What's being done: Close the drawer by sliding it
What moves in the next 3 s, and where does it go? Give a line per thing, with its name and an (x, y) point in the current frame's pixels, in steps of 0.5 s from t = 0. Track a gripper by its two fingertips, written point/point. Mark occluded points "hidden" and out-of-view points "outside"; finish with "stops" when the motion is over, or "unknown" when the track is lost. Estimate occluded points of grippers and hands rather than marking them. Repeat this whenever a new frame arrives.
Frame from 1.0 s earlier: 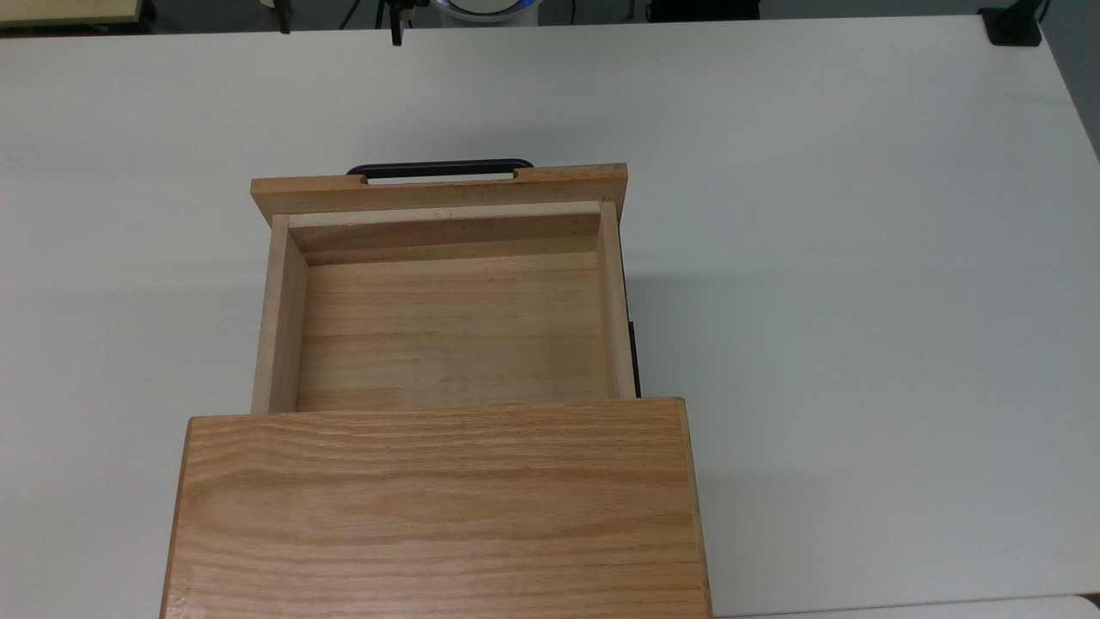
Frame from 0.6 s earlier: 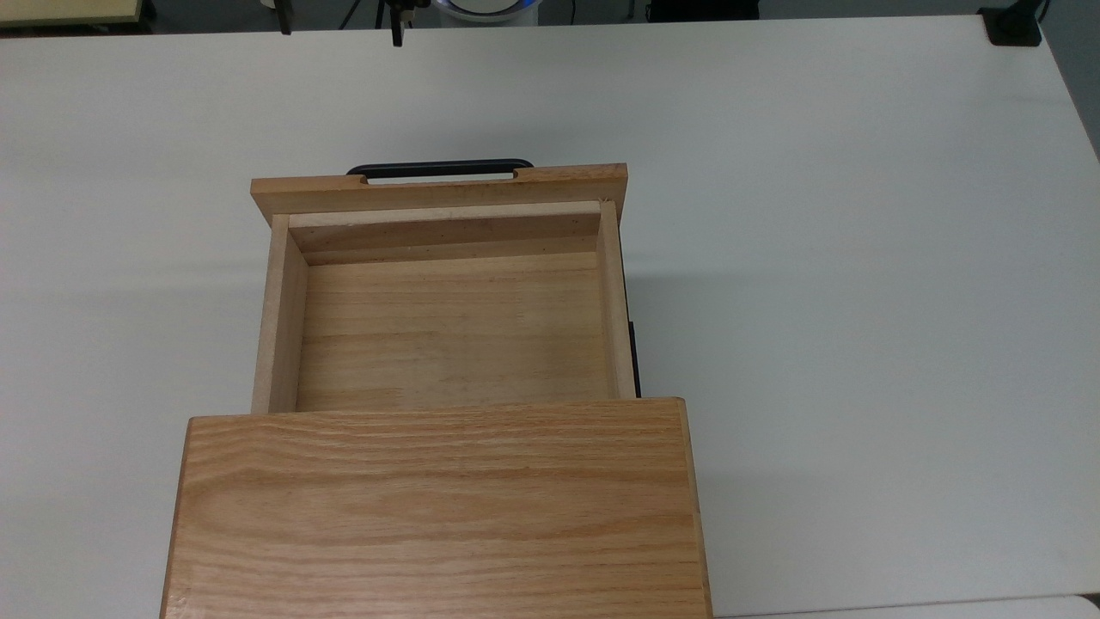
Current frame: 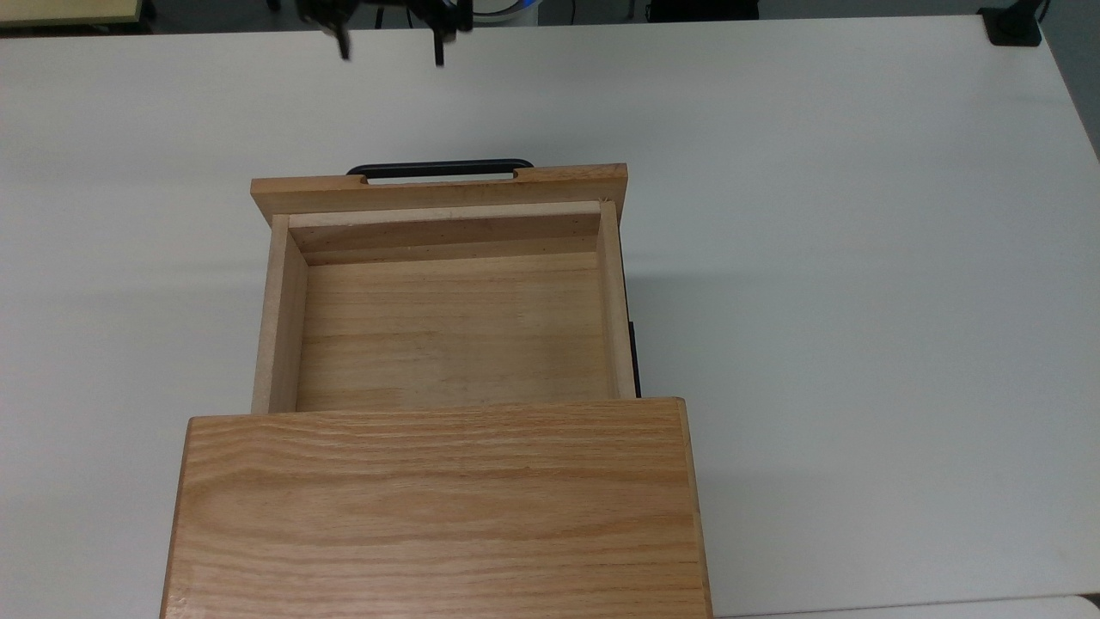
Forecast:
wooden drawer with black handle: (447, 306) (447, 317) (445, 396) (443, 514) (443, 540) stops
black robot gripper: (346, 58)/(438, 64) (447, 187)/(454, 187) (465, 254)/(474, 254) (456, 371)/(464, 373) (458, 402)/(468, 403) (435, 285)/(444, 288) (411, 107)/(419, 109)

